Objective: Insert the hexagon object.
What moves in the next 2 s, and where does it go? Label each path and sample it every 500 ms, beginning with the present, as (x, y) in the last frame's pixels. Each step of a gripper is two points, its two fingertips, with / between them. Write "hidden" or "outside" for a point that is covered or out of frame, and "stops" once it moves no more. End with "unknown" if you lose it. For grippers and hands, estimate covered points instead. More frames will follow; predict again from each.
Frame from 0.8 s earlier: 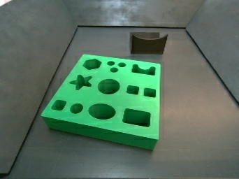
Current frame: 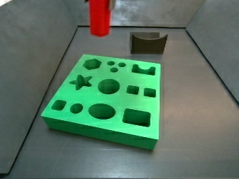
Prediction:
red hexagonal peg: (100, 13) (96, 30) (93, 40) (90, 45) (89, 47)
robot gripper: (90, 3)/(111, 10) (85, 23)/(105, 31) (84, 34)/(100, 42) (80, 38)/(96, 47) (78, 40)/(94, 49)

